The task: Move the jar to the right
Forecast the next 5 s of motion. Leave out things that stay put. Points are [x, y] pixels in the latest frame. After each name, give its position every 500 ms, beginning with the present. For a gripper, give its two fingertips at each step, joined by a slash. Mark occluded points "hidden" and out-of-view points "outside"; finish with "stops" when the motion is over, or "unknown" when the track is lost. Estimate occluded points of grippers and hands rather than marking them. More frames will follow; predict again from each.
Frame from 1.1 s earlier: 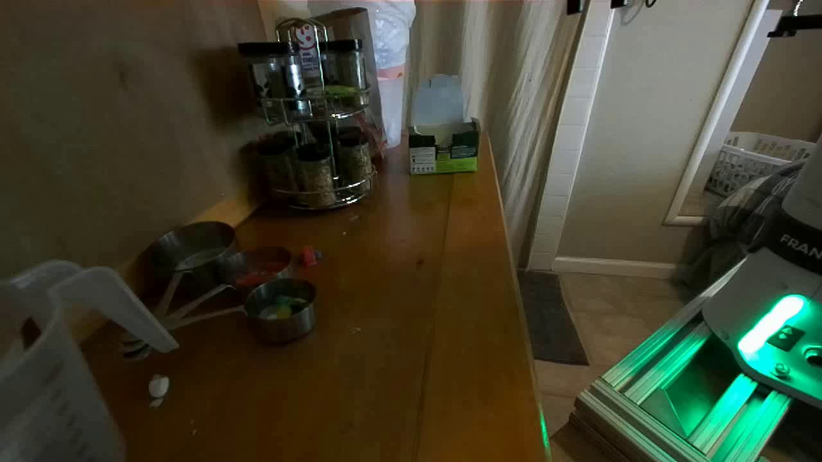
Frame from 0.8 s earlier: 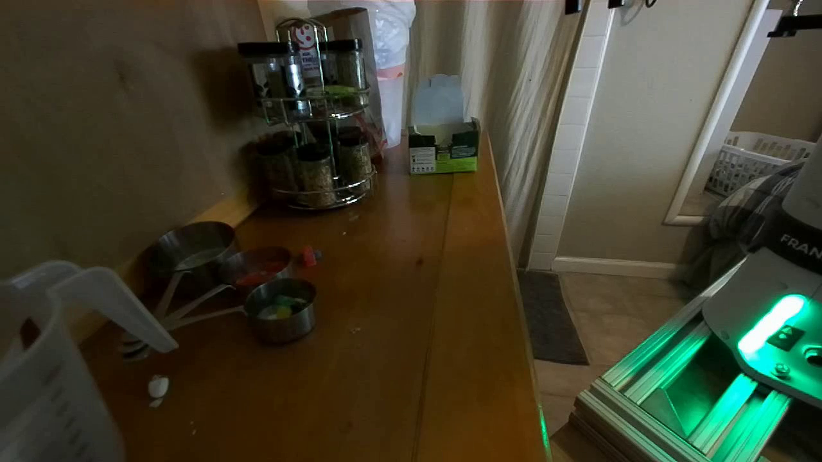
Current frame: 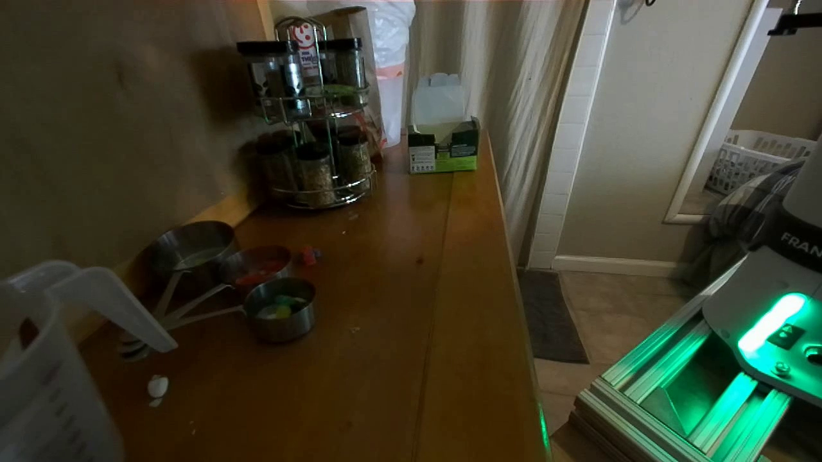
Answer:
black robot gripper: outside outside outside [274, 17]/[225, 0] [181, 36]/[112, 0] [134, 76]/[52, 40] [123, 134]/[35, 97] [134, 187]/[30, 144] [126, 260]/[18, 213] [104, 294]/[17, 250] [92, 302]/[32, 268]

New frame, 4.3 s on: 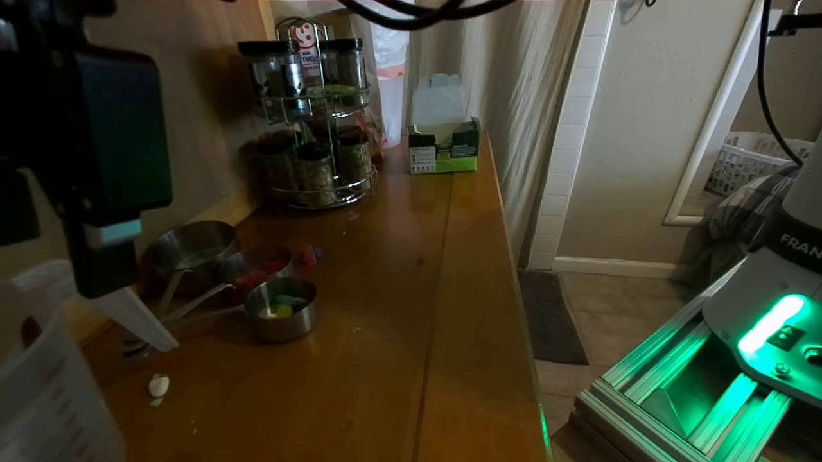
translucent plastic measuring jug: [32, 379] [29, 380] [26, 381] [22, 383] [10, 388] [3, 361] [57, 316] [159, 273] [300, 218] [325, 185] [360, 173]
black robot gripper: [109, 290]/[10, 241] [98, 298]/[25, 259] [86, 307]/[40, 277] [73, 315]/[51, 295] [41, 317]/[24, 299] [3, 297]/[2, 281] [127, 224]/[117, 211] [286, 174]/[268, 161] [403, 155]/[388, 145] [413, 133]/[403, 126] [431, 132]/[425, 125]

